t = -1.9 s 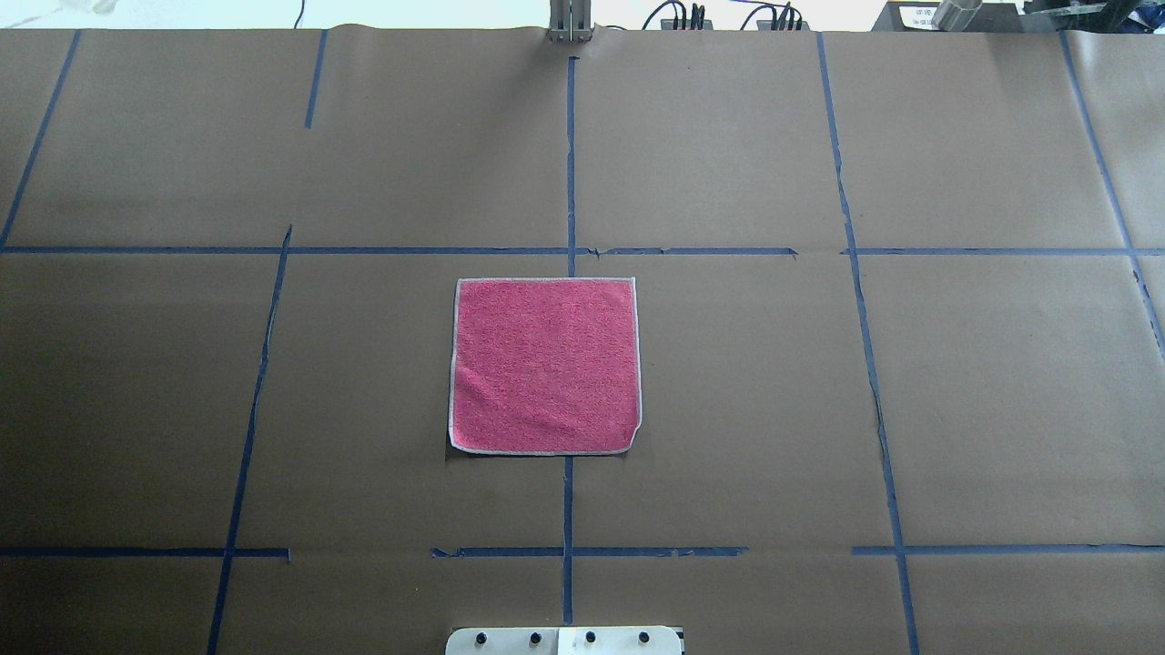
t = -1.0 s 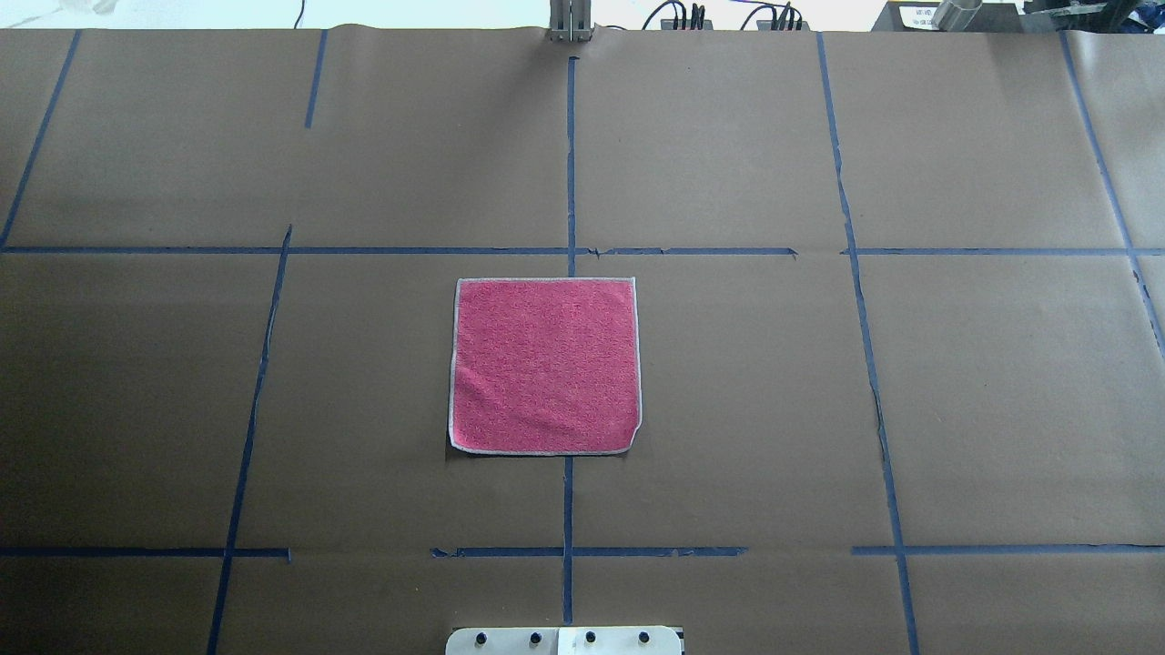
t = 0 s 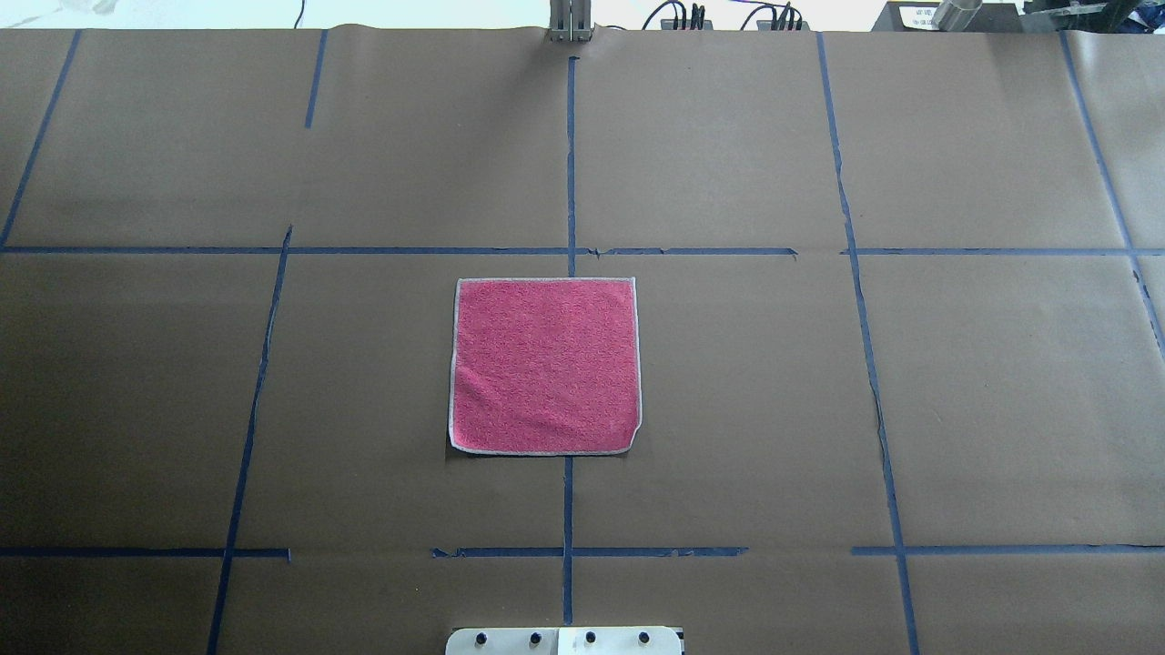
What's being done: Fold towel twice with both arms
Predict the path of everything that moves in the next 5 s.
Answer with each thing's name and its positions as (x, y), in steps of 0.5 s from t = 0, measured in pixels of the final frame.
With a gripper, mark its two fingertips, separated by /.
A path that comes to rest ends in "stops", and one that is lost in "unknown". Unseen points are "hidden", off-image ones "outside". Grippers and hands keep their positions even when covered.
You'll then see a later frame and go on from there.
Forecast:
robot's left gripper: outside outside/(41, 241) (231, 323)/(312, 302) (388, 415)/(459, 387) (438, 437)/(481, 420) (441, 443)/(477, 428) (441, 446)/(470, 434) (443, 446)/(463, 438) (454, 442)/(455, 442) stops
robot's right gripper: outside outside (1104, 195)/outside (930, 217)/(1003, 232) (845, 243)/(916, 267) (836, 248)/(906, 273) (835, 249)/(906, 274) (833, 251)/(904, 276) (814, 268)/(885, 292) (710, 346)/(779, 377) (637, 404)/(701, 436)

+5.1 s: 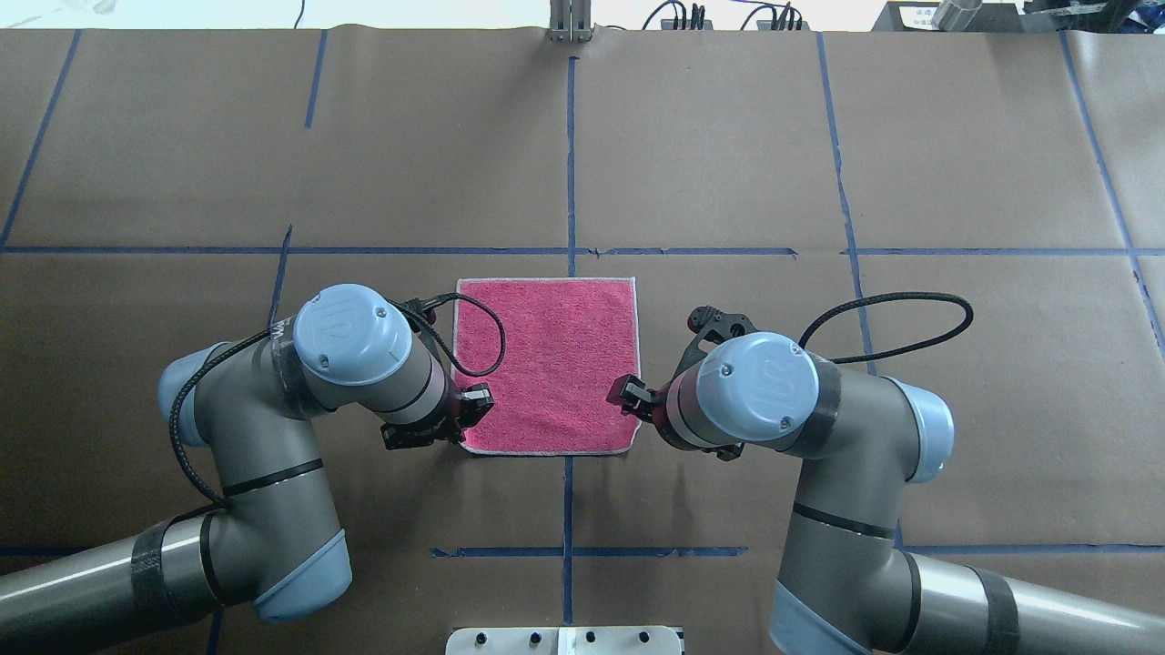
pink and grey towel: (546, 366) (546, 366) (546, 366) (546, 366) (546, 361) (547, 349) (549, 332) (549, 322) (549, 318) (548, 314) (551, 303)
robot's left gripper: (458, 436)/(458, 436) (457, 437)/(458, 436) (457, 437)/(458, 436) (457, 437)/(458, 436) (458, 428)/(458, 427) (451, 393)/(452, 393) (457, 355)/(457, 355) (465, 328)/(465, 328) (464, 311)/(464, 310) (462, 297)/(463, 297) (459, 296)/(460, 296)
robot's right gripper: (630, 409)/(692, 440) (609, 418)/(663, 444) (613, 424)/(651, 442) (629, 432)/(635, 435) (631, 426)/(632, 427) (643, 376)/(644, 377) (646, 339)/(646, 340) (618, 315)/(619, 315) (625, 281)/(626, 282) (619, 261)/(619, 261) (627, 249)/(628, 249)

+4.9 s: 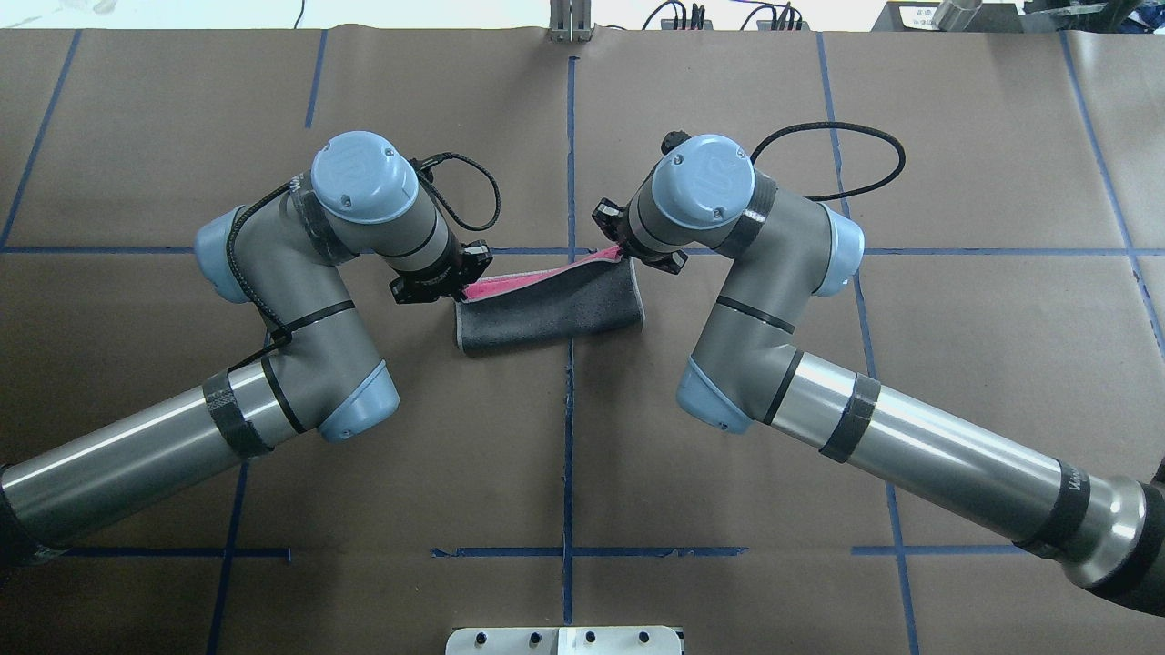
pink and grey towel: (550, 304) (557, 295) (557, 295) (557, 295) (557, 295) (557, 295) (557, 295) (558, 295) (559, 295) (571, 286) (588, 281)
robot's left gripper: (460, 296)/(460, 296) (455, 295)/(462, 291) (428, 286)/(480, 261) (448, 317)/(503, 281) (468, 338)/(499, 315) (457, 342)/(485, 322) (462, 343)/(483, 327) (464, 344)/(483, 330) (475, 334)/(477, 334) (487, 305)/(488, 304) (549, 273)/(550, 272)
robot's right gripper: (624, 250)/(625, 251) (636, 244)/(637, 246) (624, 230)/(657, 253) (646, 189)/(699, 228) (677, 176)/(733, 213) (682, 176)/(739, 212) (690, 177)/(746, 214) (698, 177)/(754, 214) (707, 172)/(764, 209) (762, 163)/(822, 198) (841, 172)/(903, 207)

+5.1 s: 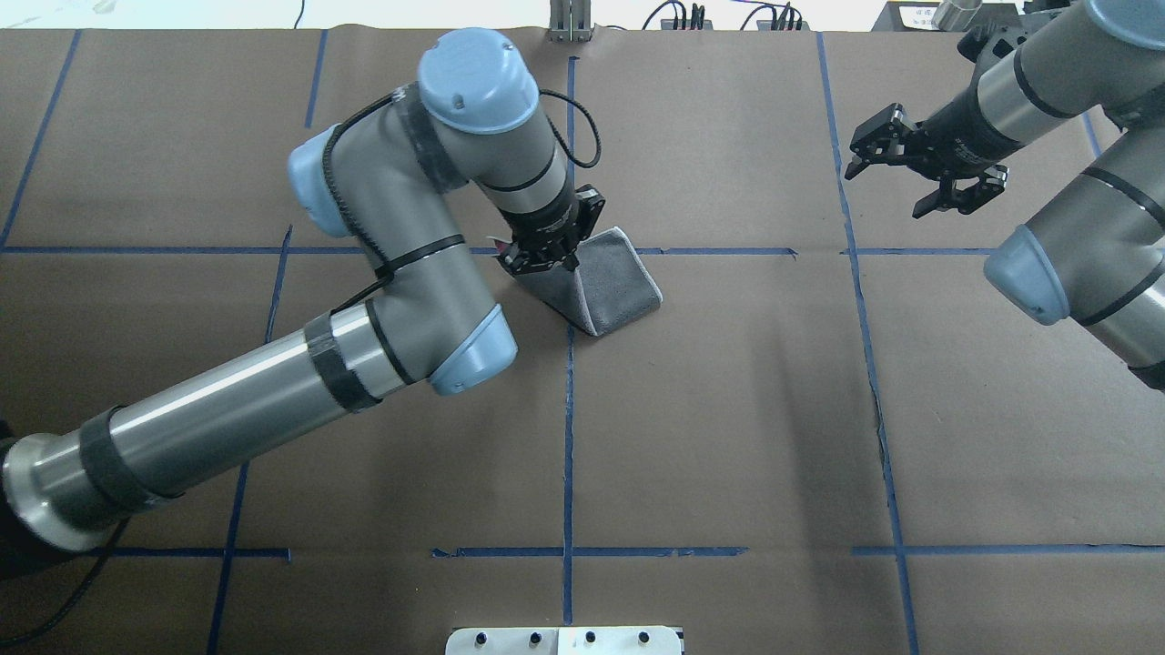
robot's left gripper: (569, 264)/(569, 264) (635, 236)/(636, 235) (659, 265)/(666, 260) (644, 278)/(695, 244) (521, 272)/(582, 234) (316, 258)/(389, 238) (23, 209)/(103, 205) outside outside outside outside
robot's right gripper: (849, 176)/(912, 211) (885, 203)/(949, 235) (895, 209)/(959, 240) (900, 205)/(965, 237) (952, 200)/(1018, 226) (1091, 214)/(1163, 220) outside outside outside outside outside

